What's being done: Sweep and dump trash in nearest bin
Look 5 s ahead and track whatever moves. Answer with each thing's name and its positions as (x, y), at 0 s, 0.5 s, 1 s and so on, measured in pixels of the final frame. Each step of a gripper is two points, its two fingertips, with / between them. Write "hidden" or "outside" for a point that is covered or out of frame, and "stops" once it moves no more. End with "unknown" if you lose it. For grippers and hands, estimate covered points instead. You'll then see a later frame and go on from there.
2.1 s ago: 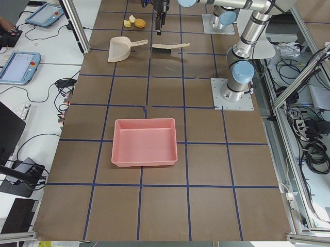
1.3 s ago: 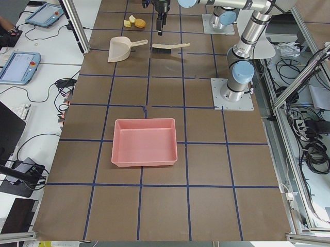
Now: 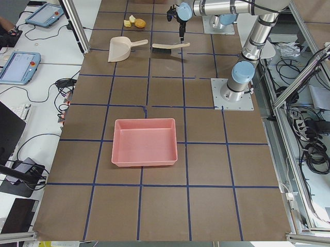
beige hand brush with black bristles: (168, 48) (168, 48) (168, 48) (168, 48) (168, 46) (168, 44) (165, 41) (157, 36) (149, 30) (143, 27) (139, 24)
robot's left gripper: (182, 41)/(184, 33) (184, 45)/(186, 38) (186, 49)/(188, 42) (186, 49)/(188, 42) (186, 48)/(187, 44) (186, 46)/(187, 44) (186, 44)/(186, 42) (184, 39)/(184, 37) (174, 30)/(174, 27) (162, 25)/(162, 22) (157, 22)/(157, 19)
robot's right gripper: outside outside outside outside outside outside outside (151, 2)/outside (148, 17)/(148, 10) (146, 33)/(147, 25) (145, 47)/(146, 40)

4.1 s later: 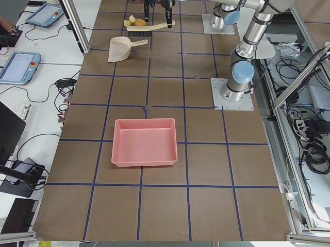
beige hand brush with black bristles: (146, 29) (142, 26) (138, 23) (134, 21) stops
beige dustpan: (123, 48) (123, 48) (123, 48) (123, 48) (123, 48) (122, 47) (122, 38) (122, 24) (122, 9) (128, 4) (135, 3)
robot's left gripper: (170, 29)/(170, 26) (160, 24)/(160, 21) stops
robot's right gripper: (147, 21)/(147, 14) (146, 39)/(146, 32) (144, 47)/(145, 39) (143, 47)/(144, 39) (143, 47)/(144, 42) (144, 46)/(144, 43) (143, 41)/(143, 39) (143, 22)/(143, 19) outside outside outside

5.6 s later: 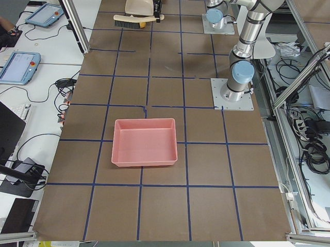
beige hand brush with black bristles: (135, 21) (135, 21) (136, 21) (140, 22) (144, 22) (145, 24) stops
beige dustpan: (140, 6) (138, 8) (137, 10) (136, 11) stops
robot's left gripper: (159, 23)/(159, 20) (159, 23)/(159, 20) (159, 23)/(159, 20) (161, 24)/(161, 21) (164, 22)/(165, 19) (165, 21)/(166, 19) (165, 23)/(165, 21) (163, 24)/(162, 22) (162, 22)/(160, 21) stops

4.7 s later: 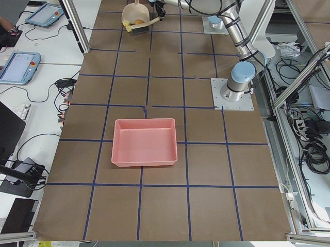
beige hand brush with black bristles: (143, 26) (144, 25) (145, 23) (145, 21) (144, 21) (143, 23) (141, 26) (138, 26) (136, 25) (133, 25) (137, 20)
orange bread roll: (139, 23) (138, 20) (137, 18) (138, 16) (138, 15) (138, 15) (137, 16) (137, 16) (137, 16) (138, 16) (138, 13)
robot's left gripper: (161, 21)/(160, 19) (162, 22)/(160, 20) (163, 22)/(162, 20) (162, 22)/(163, 20) (162, 21)/(163, 19) (168, 19)/(169, 17) (163, 24)/(163, 22) (151, 28)/(151, 26) (150, 30)/(150, 28) (150, 29)/(151, 26) (152, 26)/(153, 24)

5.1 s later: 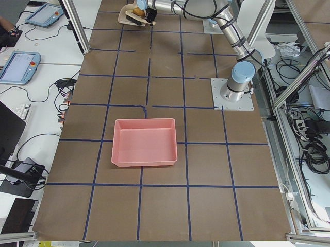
beige hand brush with black bristles: (138, 19) (140, 23) (144, 28) (153, 36) (162, 43) (167, 48) stops
beige dustpan: (132, 14) (132, 14) (132, 13) (131, 8) (130, 3) (129, 1) hidden hidden hidden hidden hidden
orange bread roll: (138, 12) (138, 12) (138, 11) (137, 7) (137, 2) (136, 0) hidden hidden hidden hidden hidden
yellow sponge piece: hidden hidden (130, 13) (128, 8) (127, 3) (126, 0) hidden hidden hidden hidden hidden
pale yellow food chunk: hidden hidden (137, 17) (135, 11) (133, 5) (132, 2) hidden hidden hidden hidden hidden
robot's left gripper: (152, 26)/(154, 24) (154, 26)/(155, 24) (164, 31)/(164, 29) (184, 40)/(184, 37) (187, 45)/(187, 42) (186, 47)/(186, 44) (186, 47)/(186, 44) (186, 47)/(186, 43) (186, 47)/(186, 43) (182, 43)/(181, 38) (172, 31)/(171, 26)

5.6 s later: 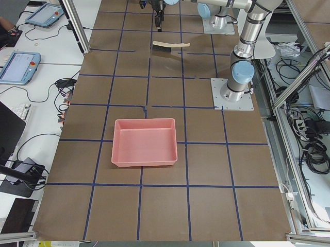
robot's left gripper: (160, 32)/(162, 22) (149, 32)/(153, 23) (147, 31)/(152, 21) (150, 31)/(153, 21) (152, 32)/(155, 22) stops

